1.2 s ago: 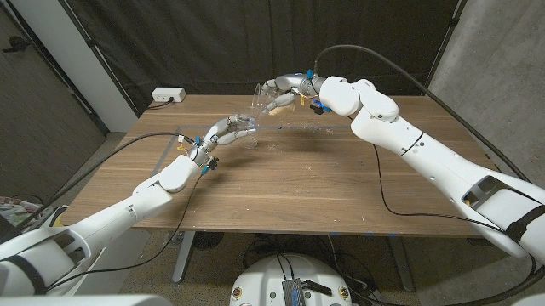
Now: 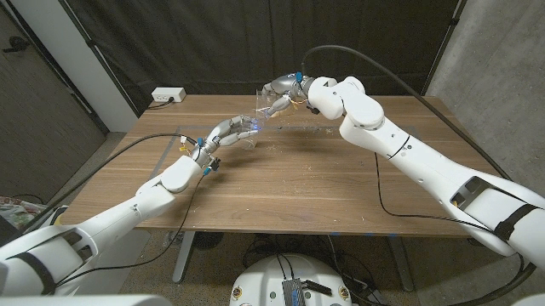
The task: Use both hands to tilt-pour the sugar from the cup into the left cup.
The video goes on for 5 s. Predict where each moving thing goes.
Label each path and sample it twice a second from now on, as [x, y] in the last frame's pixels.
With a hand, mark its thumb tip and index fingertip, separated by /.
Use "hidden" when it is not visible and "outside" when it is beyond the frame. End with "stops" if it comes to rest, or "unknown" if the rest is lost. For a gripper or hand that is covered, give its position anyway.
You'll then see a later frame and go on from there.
clear plastic cup: [249, 133] [250, 134] [252, 135] [255, 133] [256, 131] stops
light brown sugar: [284, 110] [285, 111] [285, 110] [284, 106] [282, 105] [274, 109] [267, 113] [259, 128] [257, 134] stops
robot's right hand: [266, 106] [267, 109] [270, 106] [270, 103] [272, 101] [273, 98] [273, 98] [273, 98] [274, 99] stops

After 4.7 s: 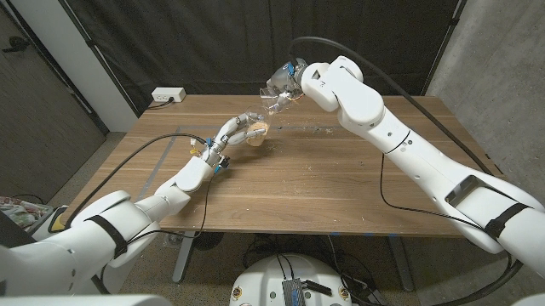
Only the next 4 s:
large clear plastic cup: [280, 97] [280, 99] [282, 94] [294, 82] [311, 73] [331, 69] [348, 73] [354, 81] [360, 89]
clear plastic cup: [258, 128] [259, 128] [257, 126] [254, 121] [252, 117] [251, 114] [250, 113] [248, 111] [246, 110]
light brown sugar: [257, 133] [258, 133] [256, 133] [255, 129] [254, 125] [254, 123] [253, 120] stops
left robot hand: [265, 131]/[263, 118] [266, 131]/[264, 117] [264, 130]/[262, 116] [261, 125]/[259, 112] [259, 121]/[258, 109] [259, 118]/[258, 107] [258, 116]/[256, 105] [256, 114]/[254, 104] [254, 113]/[251, 103]
right robot hand: [274, 111]/[270, 94] [275, 113]/[270, 95] [276, 109]/[272, 92] [284, 94]/[281, 76] [298, 82]/[300, 65] [320, 71]/[321, 59] [336, 73]/[338, 63] [345, 78]/[344, 70] [354, 82]/[350, 76]

